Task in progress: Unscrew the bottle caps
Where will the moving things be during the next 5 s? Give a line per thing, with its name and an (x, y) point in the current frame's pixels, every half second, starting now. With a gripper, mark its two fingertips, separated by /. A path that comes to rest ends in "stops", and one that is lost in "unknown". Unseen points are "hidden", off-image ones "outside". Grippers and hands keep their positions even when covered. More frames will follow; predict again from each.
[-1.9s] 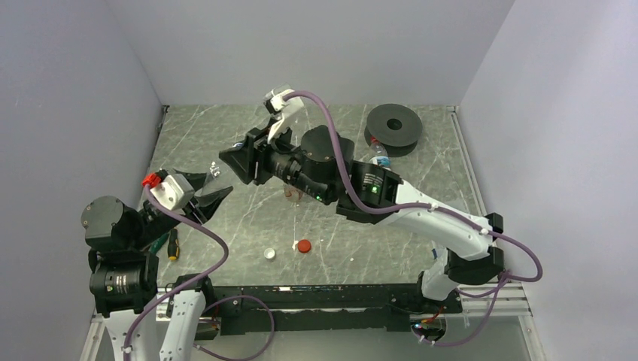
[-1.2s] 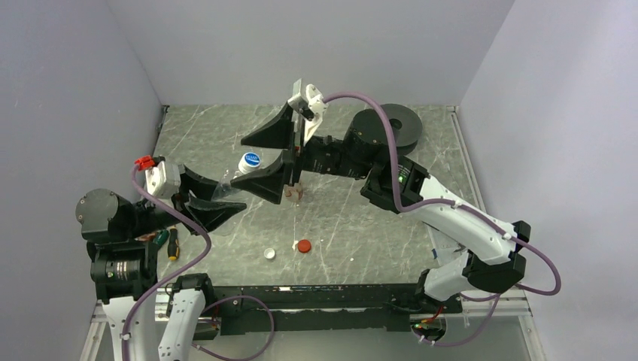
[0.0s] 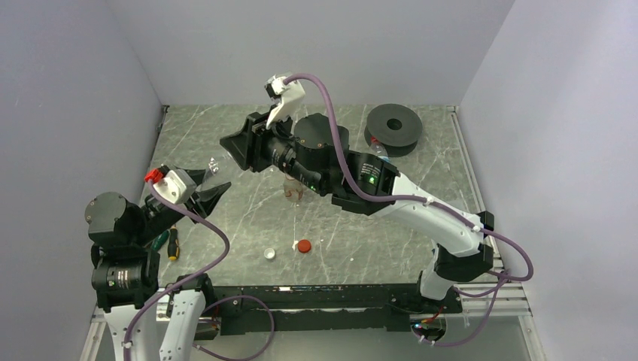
clear plastic bottle: (212, 171) (226, 183) (225, 191) (217, 177) (213, 170) (223, 181) (226, 187) (218, 179) (213, 172) (212, 172) (224, 185)
blue and white bottle cap: hidden hidden (254, 165) (244, 151) hidden (251, 159) hidden hidden hidden hidden hidden
robot's left gripper: (218, 169)/(229, 180) (240, 184)/(245, 197) (243, 193)/(245, 207) (226, 174)/(235, 187) (217, 168)/(227, 179) (231, 178)/(239, 190) (243, 193)/(246, 207) (225, 175)/(235, 188) (217, 169)/(228, 181) (217, 170)/(228, 180) (241, 190)/(246, 203)
robot's right gripper: (224, 137)/(233, 133) (236, 156)/(242, 146) (238, 180)/(246, 142) (231, 140)/(262, 122) (227, 141)/(238, 136) (231, 152)/(238, 145) (240, 176)/(250, 144) (221, 145)/(251, 127) (221, 140)/(247, 129) (224, 142)/(234, 138) (240, 165)/(244, 155)

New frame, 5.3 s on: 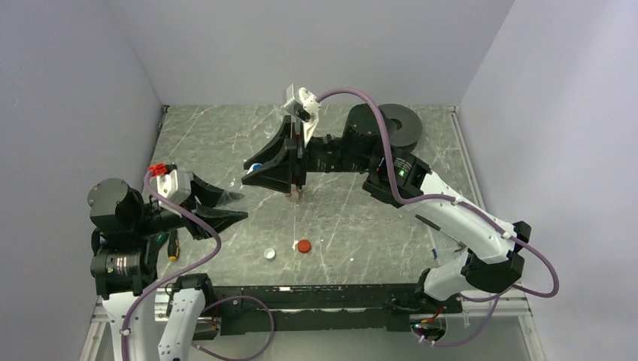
clear plastic bottle: (230, 192) (222, 182) (211, 170) (213, 171) (219, 174) (221, 177) (223, 180) (225, 182) (236, 181) (270, 168) (312, 149)
blue and white bottle cap: (255, 169) hidden hidden hidden hidden hidden hidden (248, 241) (245, 251) stops
robot's left gripper: (243, 197)/(247, 211) (227, 175)/(236, 187) (217, 166)/(228, 177) (216, 167)/(227, 178) (228, 176)/(237, 187) (244, 198)/(247, 212) (238, 189)/(244, 202) (236, 183)/(243, 195) (233, 176)/(249, 206) (227, 174)/(247, 199) (221, 173)/(243, 195)
robot's right gripper: (243, 176)/(244, 165) (229, 147)/(259, 127) (216, 139)/(242, 128) (218, 135)/(229, 131) (229, 142)/(235, 136) (243, 167)/(243, 156) (240, 143)/(258, 116) (236, 172)/(254, 146) (231, 159)/(238, 152) (286, 124)/(296, 118) (309, 121)/(318, 117)

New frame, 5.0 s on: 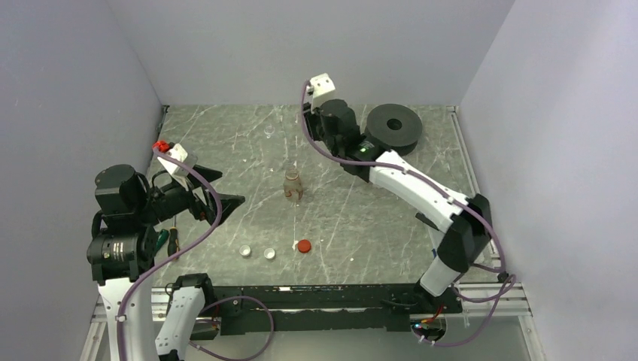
clear bottle with red label: hidden (380, 165) (380, 165) (380, 165) (380, 165) (379, 165) (376, 166) (374, 169) (341, 164) (306, 156) (255, 157)
red bottle cap: hidden (375, 142) (375, 142) (375, 142) hidden (375, 142) hidden hidden hidden (296, 101) (255, 103)
robot's left gripper: (221, 173)/(243, 195) (218, 175)/(241, 196) (217, 176)/(241, 198) (217, 175)/(241, 197) (217, 175)/(241, 197) (218, 176)/(241, 198) (218, 178)/(241, 202) (217, 176)/(241, 199) (222, 173)/(243, 195) (229, 173)/(245, 197) (237, 176)/(248, 198)
robot's right gripper: (309, 117)/(318, 114) (313, 128)/(321, 126) (311, 133)/(325, 131) (307, 132)/(333, 129) (311, 124)/(341, 120) (366, 128)/(393, 134) (367, 156)/(392, 160) (365, 166)/(379, 170) (352, 149)/(367, 153) (307, 143)/(322, 143) (235, 160)/(252, 154)

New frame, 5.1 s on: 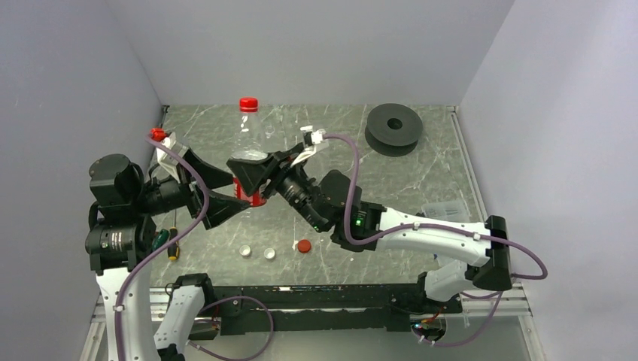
clear bottle with red label: (249, 158) (225, 165) (224, 174) (225, 182) (226, 185) (228, 184) (231, 192) (231, 196) stops
red bottle cap: (248, 104) (223, 113) (227, 130) (232, 141) (235, 144) (238, 142) (239, 149) hidden hidden hidden hidden
robot's left gripper: (238, 177)/(248, 200) (242, 190)/(246, 206) (239, 194)/(244, 213) (237, 197)/(243, 216) (234, 197)/(241, 216) (232, 198)/(241, 215) (230, 181)/(246, 210) (237, 184)/(247, 208) (239, 192)/(244, 204) stops
robot's right gripper: (230, 160)/(247, 154) (204, 169)/(223, 158) (210, 170)/(241, 147) (229, 127)/(258, 105) (214, 156)/(234, 140) (224, 146)/(233, 138) (225, 157)/(234, 150) (222, 163)/(229, 154) (218, 161)/(242, 141) (213, 153)/(234, 138) (215, 156)/(223, 149)

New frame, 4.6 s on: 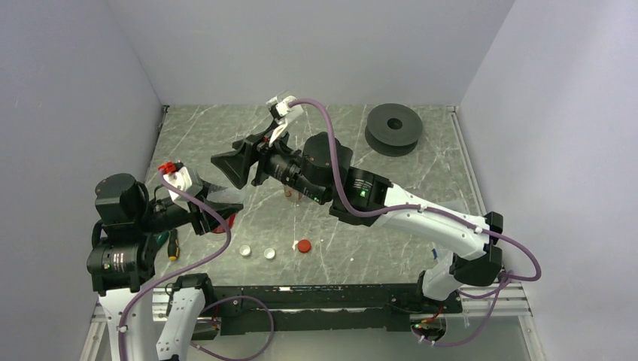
clear bottle with red label: (228, 197) (228, 198) (230, 206) (227, 199) (222, 188) (222, 186) (227, 193) (229, 199) (224, 193) (225, 192) (244, 187)
red bottle cap: hidden hidden (243, 169) hidden hidden hidden hidden hidden (373, 204) (484, 191) (482, 193)
robot's left gripper: (236, 192)/(242, 203) (237, 192)/(242, 203) (246, 205)/(247, 217) (237, 191)/(243, 203) (225, 181)/(233, 192) (225, 179)/(233, 189) (243, 194)/(246, 206) (237, 193)/(243, 204) (226, 183)/(234, 193) (228, 186)/(236, 195) (223, 177)/(244, 205)
robot's right gripper: (213, 156)/(232, 143) (214, 155)/(222, 148) (221, 176)/(220, 164) (225, 156)/(246, 126) (212, 147)/(243, 130) (219, 148)/(229, 143) (229, 163)/(233, 154) (229, 149)/(251, 124) (217, 149)/(248, 131) (224, 153)/(229, 150) (246, 150)/(253, 146)

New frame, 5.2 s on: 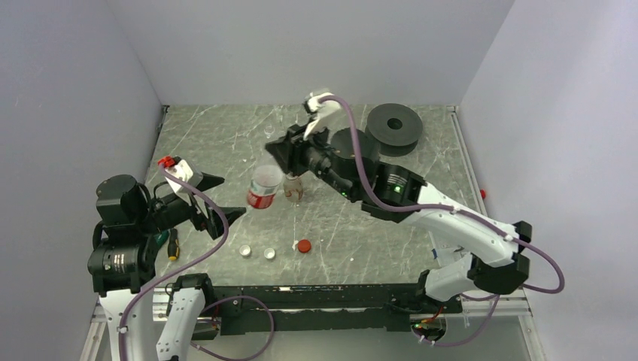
clear bottle with red label: (267, 179) (334, 168) (342, 180) stops
robot's left gripper: (224, 179)/(245, 206) (224, 181)/(245, 206) (216, 180)/(240, 197) (212, 183)/(237, 199) (210, 183)/(236, 199) (208, 179)/(235, 193) (207, 184)/(234, 191) (199, 183)/(225, 184) (201, 185)/(227, 185) (204, 185)/(229, 185) (206, 178)/(231, 179)
robot's right gripper: (269, 143)/(277, 139) (332, 139)/(341, 137) (342, 152)/(350, 151) (338, 158)/(345, 156) (326, 161)/(354, 156) (335, 152)/(367, 147) (401, 148)/(431, 157) (427, 178)/(453, 191) (419, 175)/(445, 187) (414, 174)/(440, 181) (412, 174)/(439, 180)

